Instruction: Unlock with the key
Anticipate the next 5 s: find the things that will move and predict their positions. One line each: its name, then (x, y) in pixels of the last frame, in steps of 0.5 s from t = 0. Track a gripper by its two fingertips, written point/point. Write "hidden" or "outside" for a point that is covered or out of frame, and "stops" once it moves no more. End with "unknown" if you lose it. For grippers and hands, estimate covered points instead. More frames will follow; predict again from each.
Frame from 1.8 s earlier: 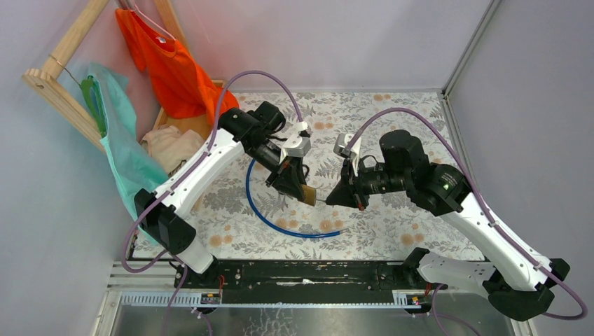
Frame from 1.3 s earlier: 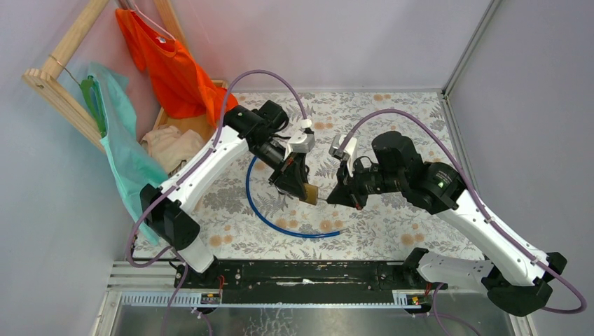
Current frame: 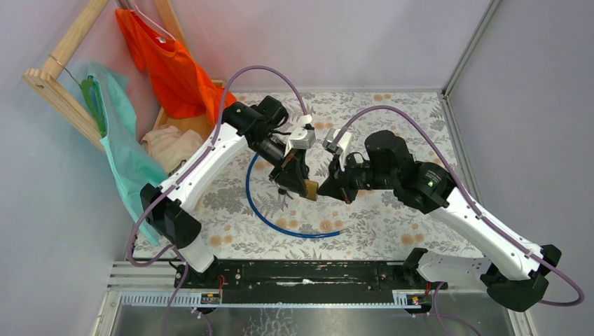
brass padlock: (307, 188) (307, 188) (306, 187) (305, 185) (304, 182) (302, 179) (300, 175) (303, 181) (302, 181) (303, 184) (305, 190)
small silver key: (320, 193) (320, 193) (321, 193) (319, 190) (318, 186) (316, 182) (313, 177) (319, 181) hidden (319, 191) (320, 194)
robot's left gripper: (310, 191)/(309, 193) (309, 188)/(307, 191) (308, 188)/(307, 191) (307, 188)/(306, 190) (307, 180)/(306, 183) (304, 182)/(304, 185) (301, 176)/(301, 179) (306, 181)/(306, 184) (307, 181)/(306, 183) (305, 181)/(304, 188) (306, 192)/(305, 197)
robot's right gripper: (318, 190)/(318, 190) (319, 195)/(327, 176) (321, 193)/(325, 185) (320, 189)/(320, 188) (321, 180)/(321, 180) (318, 181)/(318, 181) (319, 177)/(323, 177) (325, 177)/(332, 165) (309, 188)/(312, 178) (309, 182)/(310, 181) (312, 190)/(312, 189)

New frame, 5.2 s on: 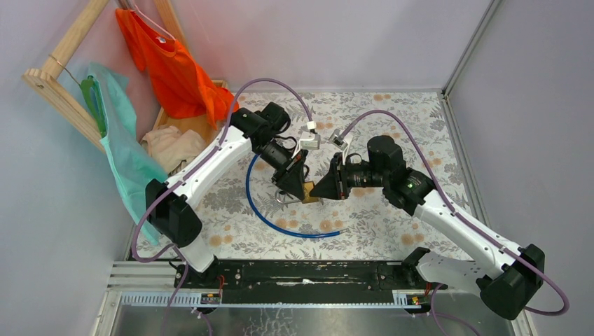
brass padlock: (305, 193) (303, 195) (303, 194) (302, 191) (299, 184) (298, 181) (299, 184) (300, 187) (301, 189) (305, 184) (311, 171)
small silver key: (321, 197) (317, 198) (318, 195) (318, 191) (315, 186) (315, 182) (315, 181) hidden (318, 190) (321, 187) (326, 175)
robot's left gripper: (306, 195)/(305, 198) (303, 196)/(302, 199) (303, 195)/(302, 198) (302, 192)/(302, 195) (298, 183)/(298, 187) (297, 178)/(297, 182) (301, 188)/(300, 191) (303, 188)/(302, 191) (298, 187)/(296, 197) (286, 196)/(286, 199) (289, 168)/(289, 169)
robot's right gripper: (311, 192)/(312, 190) (315, 188)/(319, 180) (316, 190)/(320, 183) (317, 186)/(317, 186) (313, 179)/(313, 179) (312, 178)/(317, 178) (316, 183)/(322, 164) (306, 187)/(308, 180) (304, 182)/(304, 182) (308, 181)/(309, 180) (315, 161)/(316, 162)

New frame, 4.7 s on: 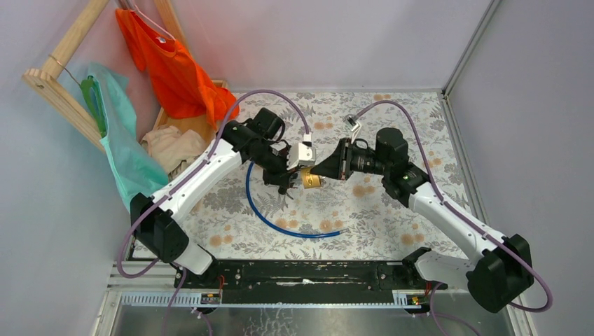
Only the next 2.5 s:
brass padlock: (307, 179) (315, 164) (329, 167) (329, 177) (332, 180) (333, 180)
small silver key: (323, 181) (329, 169) (342, 172) (342, 184) (345, 189) (346, 189)
robot's left gripper: (288, 184)/(288, 185) (281, 143)/(288, 165) (257, 134)/(272, 155) (240, 121)/(261, 138) (225, 151)/(246, 162) (218, 178)/(241, 182)
robot's right gripper: (312, 170)/(313, 169) (323, 157)/(323, 158) (337, 161)/(338, 162) (336, 178)/(338, 179) (339, 159)/(359, 166) (404, 166)/(429, 177)

